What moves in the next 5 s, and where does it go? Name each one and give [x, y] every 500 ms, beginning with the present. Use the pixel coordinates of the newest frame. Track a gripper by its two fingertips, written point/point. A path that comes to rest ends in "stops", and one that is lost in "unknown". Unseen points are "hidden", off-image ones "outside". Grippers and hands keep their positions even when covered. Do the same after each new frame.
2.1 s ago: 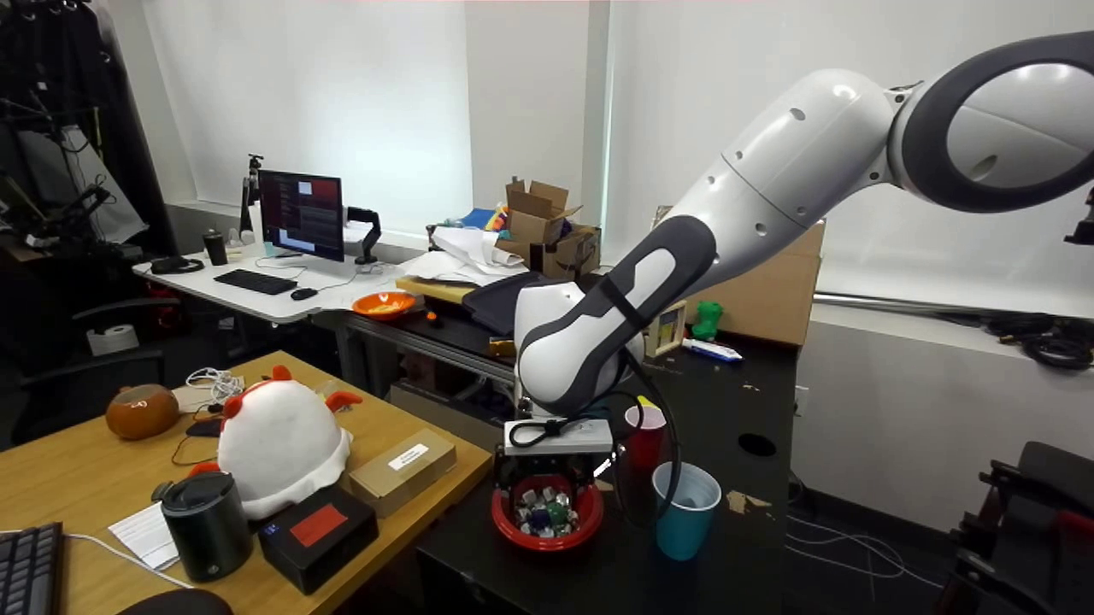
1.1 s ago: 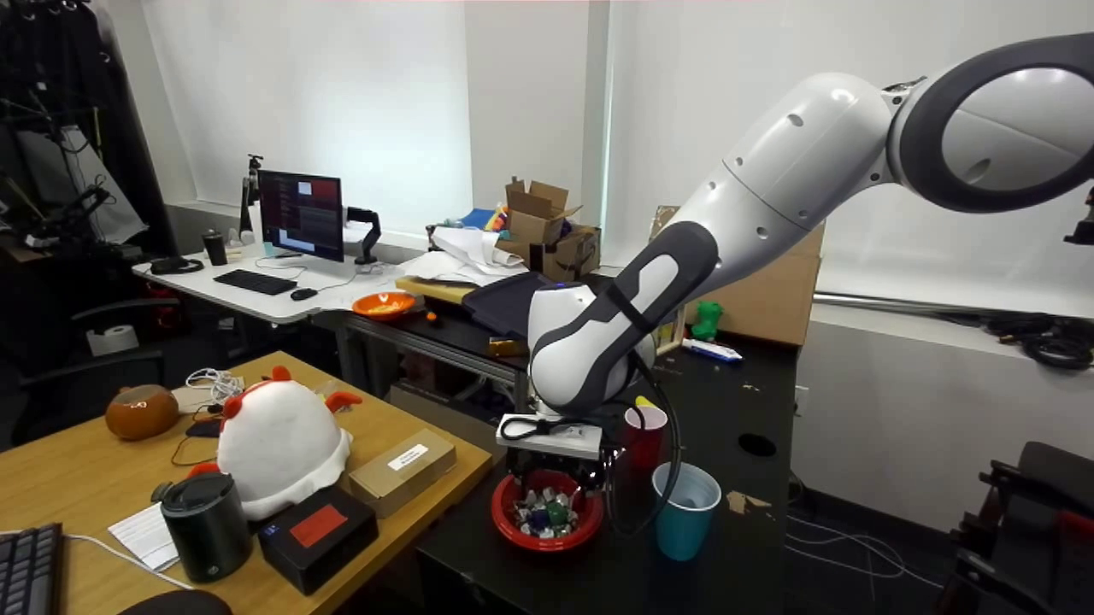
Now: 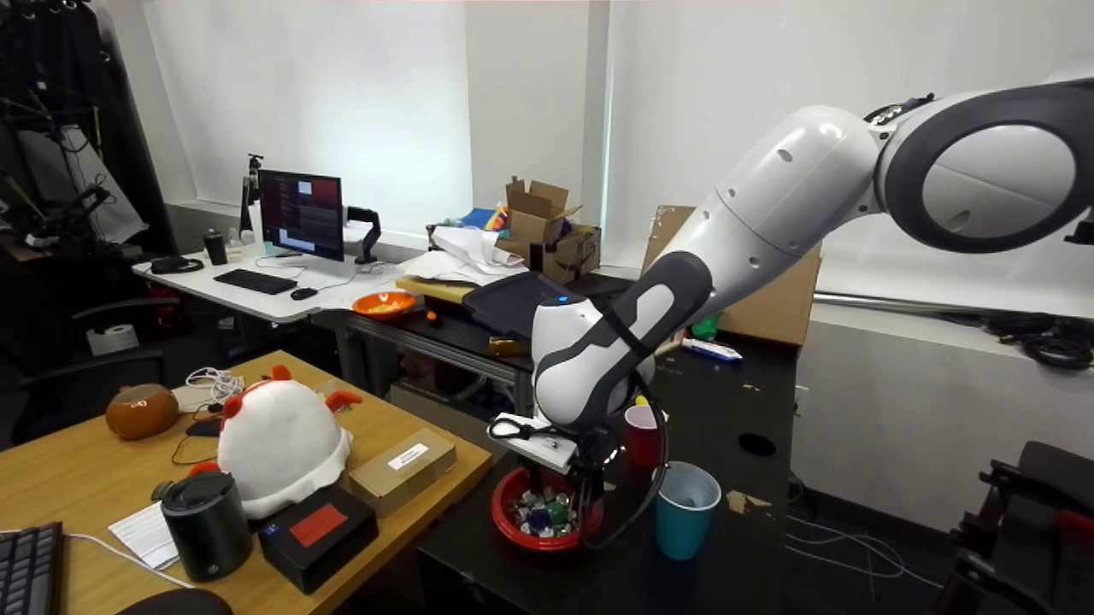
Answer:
small green and blue toy: [547, 514] [547, 514] [547, 514] [547, 514] [547, 514] [546, 513] [546, 508] [548, 497] [550, 487] [584, 472] [619, 449]
gripper: [580, 512]/[537, 489] [566, 512]/[524, 489] [555, 517]/[510, 494] [563, 529]/[516, 508] [568, 528]/[522, 507] [562, 523]/[534, 510] [558, 520]/[536, 510] [550, 502]/[525, 494] [567, 488]/[540, 483] [596, 475]/[569, 474] [628, 449]/[603, 449]

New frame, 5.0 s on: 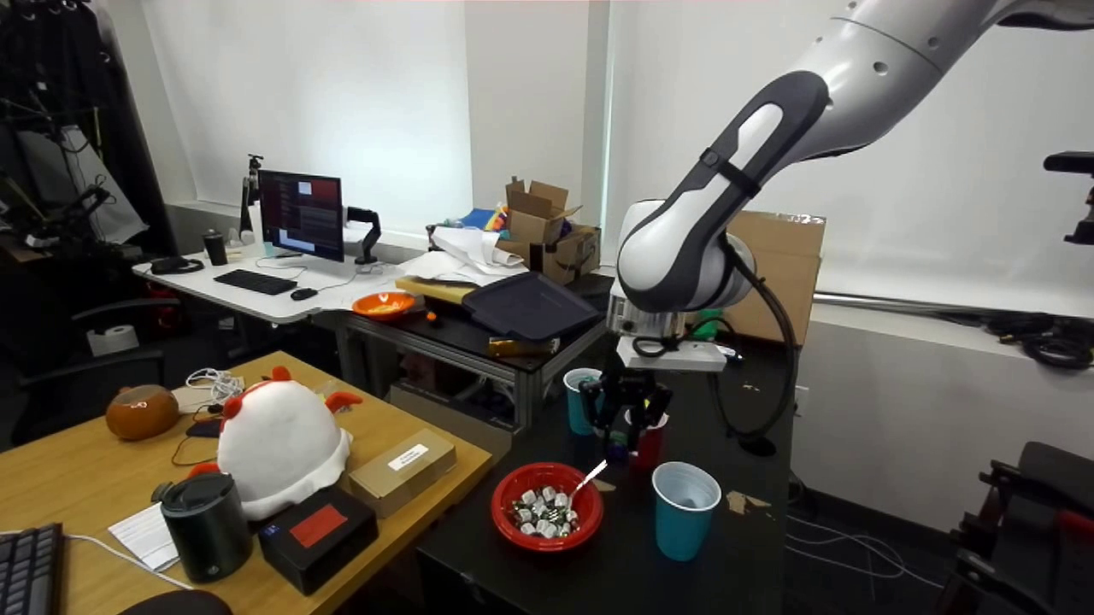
small green and blue toy: [619, 449] [639, 464] [660, 478] [679, 492] stops
gripper: [628, 449]/[603, 449] [667, 450]/[644, 452] [695, 458]/[673, 462] [710, 465]/[678, 471] [711, 461]/[670, 469] [700, 438]/[662, 447] [691, 398]/[655, 405] [701, 370]/[669, 379] [701, 325]/[672, 335] [711, 297]/[681, 304] [711, 292]/[678, 299]

